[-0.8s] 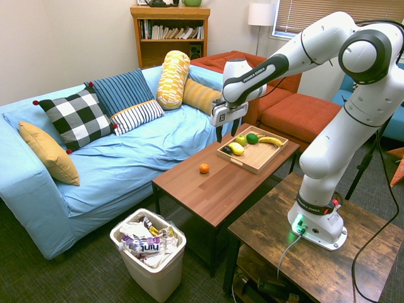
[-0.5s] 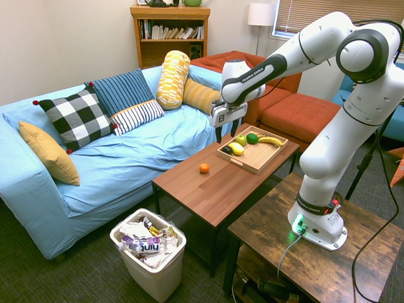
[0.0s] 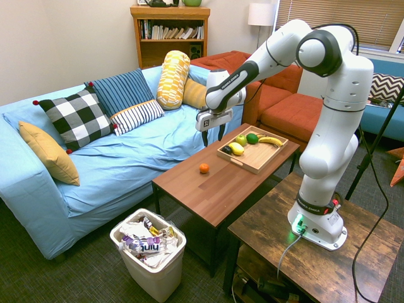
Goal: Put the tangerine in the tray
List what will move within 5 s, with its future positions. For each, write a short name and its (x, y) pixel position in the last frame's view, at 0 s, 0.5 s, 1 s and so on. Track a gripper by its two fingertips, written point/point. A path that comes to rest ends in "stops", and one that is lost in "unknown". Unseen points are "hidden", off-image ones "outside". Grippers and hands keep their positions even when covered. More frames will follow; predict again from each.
orange tangerine: (204, 169) (204, 169) (204, 169) (204, 168) (204, 166) (204, 161) (231, 134) (261, 135) (262, 140) (263, 146) (264, 150)
robot gripper: (206, 146)/(220, 140) (202, 158)/(215, 152) (199, 169)/(212, 163) (197, 173)/(210, 166) (198, 169)/(209, 164) (201, 163)/(208, 160) (227, 136)/(235, 133) (257, 136)/(265, 134) (258, 142)/(266, 140) (259, 148)/(267, 145) (260, 152)/(268, 150)

